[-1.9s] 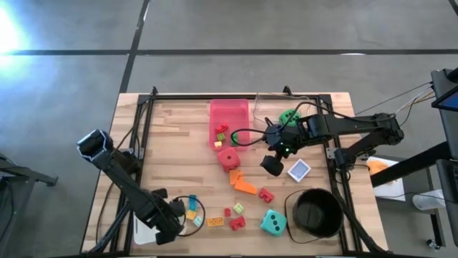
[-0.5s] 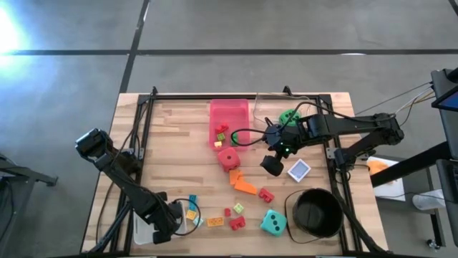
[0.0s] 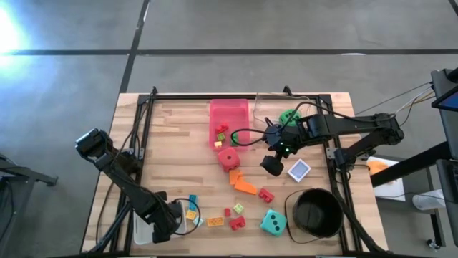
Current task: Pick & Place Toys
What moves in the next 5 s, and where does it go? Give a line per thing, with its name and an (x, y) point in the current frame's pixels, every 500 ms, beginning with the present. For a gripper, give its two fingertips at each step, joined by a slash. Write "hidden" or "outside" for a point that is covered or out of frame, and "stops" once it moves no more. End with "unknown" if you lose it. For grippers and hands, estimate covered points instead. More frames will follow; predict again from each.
robot's left gripper: (163, 218)/(164, 226) (160, 218)/(161, 231) (159, 219)/(160, 232) (156, 215)/(157, 229) (158, 208)/(160, 214) (164, 213)/(164, 214) (163, 220)/(163, 220) (162, 221)/(162, 221) (183, 202)/(183, 202) (188, 182)/(193, 187) (188, 186)/(196, 192)

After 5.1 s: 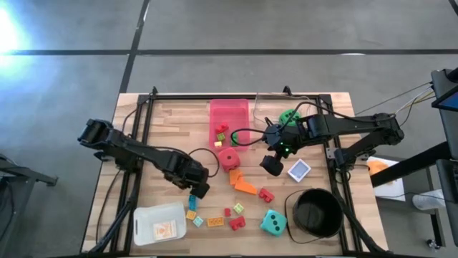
small blue brick: (192, 199) (192, 199) (192, 199) (193, 199) (193, 199) (195, 201) (199, 193) (200, 178) hidden hidden hidden
robot's left gripper: (187, 189)/(196, 194) (189, 193)/(198, 198) (187, 194)/(197, 199) (188, 199)/(198, 204) (190, 196)/(198, 200) (194, 198)/(200, 201) (200, 192)/(205, 195) (205, 167)/(210, 168) (206, 133)/(211, 133) (213, 118)/(218, 120) (220, 116)/(225, 119)
robot's right gripper: (261, 165)/(268, 151) (261, 165)/(268, 151) (261, 165)/(268, 151) (261, 165)/(268, 151) (260, 165)/(267, 151) (260, 165)/(267, 151) (260, 165)/(267, 151) (260, 165)/(267, 151) (260, 165)/(267, 151) (260, 165)/(267, 151) (256, 148)/(265, 136)

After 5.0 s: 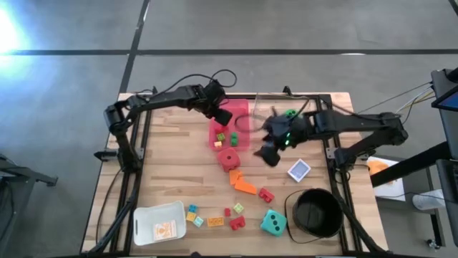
robot's left gripper: (220, 117)/(224, 119) (221, 115)/(226, 118) (225, 127)/(229, 130) (224, 135)/(228, 139) (225, 138)/(228, 142) (225, 138)/(229, 143) (223, 136)/(232, 144) (220, 131)/(230, 141) (209, 144)/(219, 154) (193, 148)/(204, 160) (178, 151)/(186, 164)
robot's right gripper: (255, 151)/(263, 139) (274, 135)/(285, 128) (274, 137)/(286, 131) (274, 137)/(286, 130) (274, 137)/(286, 130) (274, 140)/(285, 134) (273, 140)/(284, 133) (272, 138)/(282, 130) (267, 146)/(278, 136) (258, 153)/(271, 147) (230, 153)/(244, 148)

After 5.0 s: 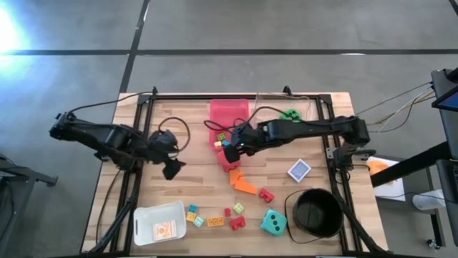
large red die: (229, 159) (229, 159) (230, 160) (228, 160) (226, 160) (224, 160) (225, 158) (232, 151) (243, 141) (254, 128) (265, 116)
robot's right gripper: (229, 154)/(244, 149) (227, 160)/(242, 155) (225, 158)/(239, 154) (222, 161)/(235, 158) (224, 162)/(232, 161) (225, 162)/(230, 161) (228, 159)/(232, 158) (237, 150)/(241, 148) (248, 140)/(251, 139) (257, 130)/(261, 129) (269, 117)/(273, 115)

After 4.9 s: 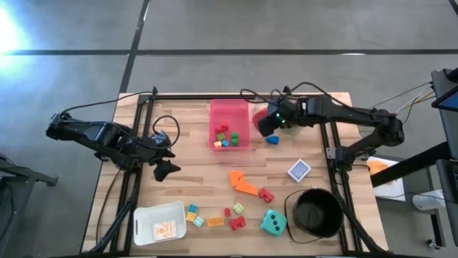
large red die: (263, 119) (272, 105) (268, 107) (268, 110) (267, 113) (267, 115) (270, 118) stops
robot's right gripper: (267, 121)/(271, 119) (275, 106)/(279, 104) (271, 107)/(275, 105) (270, 107)/(273, 104) (268, 111)/(270, 108) (268, 115)/(271, 112) (270, 120)/(272, 117) (270, 120)/(272, 118) (266, 124)/(274, 115) (265, 122)/(275, 113) (265, 116)/(272, 113)

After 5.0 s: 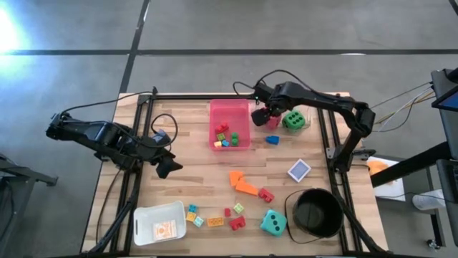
robot's right gripper: (265, 116)/(272, 113) (273, 116)/(273, 116) (275, 121)/(275, 121) (269, 116)/(270, 116) (281, 125)/(281, 125) (297, 136)/(299, 136) (293, 151)/(307, 154) (288, 159)/(305, 166) (290, 163)/(305, 171) (292, 166)/(307, 174) (292, 168)/(307, 176)

